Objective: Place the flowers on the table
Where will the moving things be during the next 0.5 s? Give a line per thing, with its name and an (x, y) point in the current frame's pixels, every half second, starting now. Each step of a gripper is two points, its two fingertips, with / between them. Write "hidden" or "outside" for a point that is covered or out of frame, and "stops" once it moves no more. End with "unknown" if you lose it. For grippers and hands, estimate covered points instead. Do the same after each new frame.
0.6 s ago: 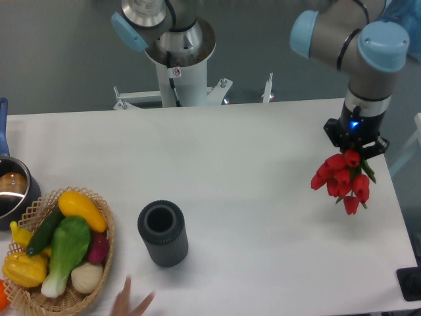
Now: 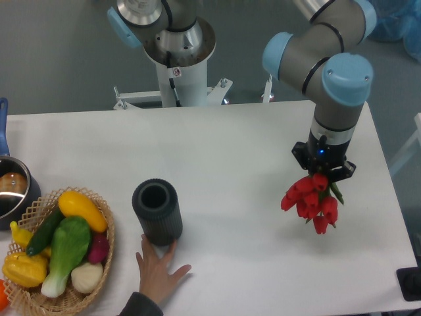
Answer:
red tulip bouquet: (312, 201) (286, 211)
robot gripper: (317, 176)/(327, 178) (290, 183)/(305, 187)

